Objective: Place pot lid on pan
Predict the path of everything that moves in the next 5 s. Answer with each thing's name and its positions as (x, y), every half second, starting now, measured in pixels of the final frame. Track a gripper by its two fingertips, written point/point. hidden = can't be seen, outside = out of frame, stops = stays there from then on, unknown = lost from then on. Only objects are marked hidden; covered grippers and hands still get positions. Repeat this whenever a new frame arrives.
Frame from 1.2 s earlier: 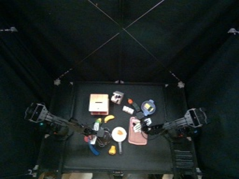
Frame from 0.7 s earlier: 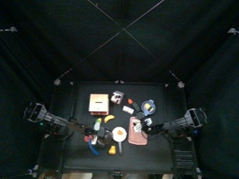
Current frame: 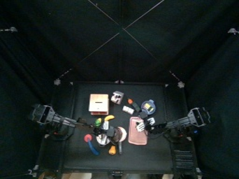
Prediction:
robot's left gripper: (117, 132)/(115, 138) (121, 130)/(120, 137) stops

